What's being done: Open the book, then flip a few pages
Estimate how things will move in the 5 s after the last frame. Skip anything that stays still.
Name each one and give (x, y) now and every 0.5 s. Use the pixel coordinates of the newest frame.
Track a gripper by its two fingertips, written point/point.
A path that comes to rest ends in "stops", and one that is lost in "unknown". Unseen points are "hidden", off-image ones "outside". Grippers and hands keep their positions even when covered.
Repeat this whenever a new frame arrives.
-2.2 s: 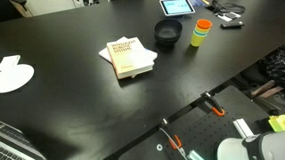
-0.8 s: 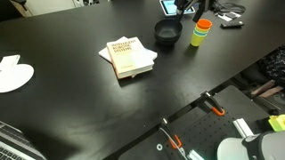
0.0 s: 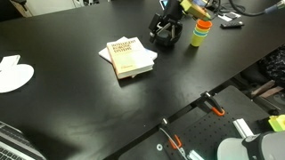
cream and orange hardcover book: (130, 58) (130, 58) (130, 58) (130, 58) (130, 58) (129, 58) (128, 58) (126, 57) (126, 56) (124, 54) (123, 55)
gripper: (165, 45)/(152, 43) (160, 51)/(148, 50) (159, 58)/(146, 57) (154, 60)/(142, 59) (152, 60)/(139, 59) (152, 60)/(139, 59) (150, 61)/(141, 60) (146, 61)/(144, 60) (145, 56)/(143, 55) (140, 47)/(138, 46) (129, 43)/(126, 42)

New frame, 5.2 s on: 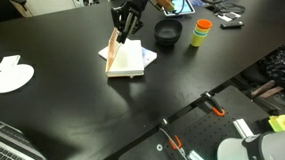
cream and orange hardcover book: (123, 55) (119, 55) (116, 54) (113, 52) (111, 55) (110, 58) stops
gripper: (122, 43)/(120, 43) (103, 43)/(100, 43) (93, 37)/(85, 38) (91, 37)/(69, 40) (81, 39)/(56, 44) (96, 35)/(74, 38) (129, 42)/(111, 44) (142, 49)/(124, 49) (145, 54)/(129, 53) (144, 62)/(128, 62) (142, 64)/(126, 62)

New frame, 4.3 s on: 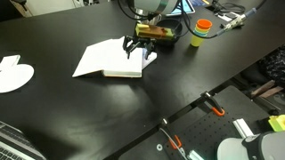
gripper: (145, 59)/(129, 58) (143, 64)/(127, 63) (140, 64)/(127, 62) (136, 65)/(131, 64) (133, 61)/(130, 60) (127, 54)/(124, 53) (116, 44)/(113, 43) (90, 43)/(85, 42) (88, 48)/(78, 47) (119, 49)/(101, 45) (134, 58)/(117, 55)

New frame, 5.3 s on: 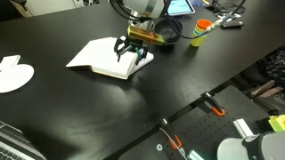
gripper: (136, 65)/(119, 62) (134, 66)/(117, 63) (131, 67)/(113, 62) (129, 68)/(112, 62) (128, 71)/(111, 65) (121, 69)/(104, 60) (119, 66)/(102, 56) (118, 67)/(103, 57) (114, 67)/(107, 63) (110, 63)/(109, 63) (106, 57)/(104, 57)

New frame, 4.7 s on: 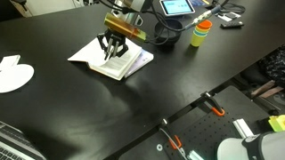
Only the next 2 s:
cream and orange hardcover book: (107, 55) (111, 53) (114, 50) (115, 48) (114, 48)
gripper: (108, 60)/(106, 60) (103, 54)/(102, 54) (95, 40)/(94, 40) (94, 37)/(92, 38) (89, 37)/(88, 37)

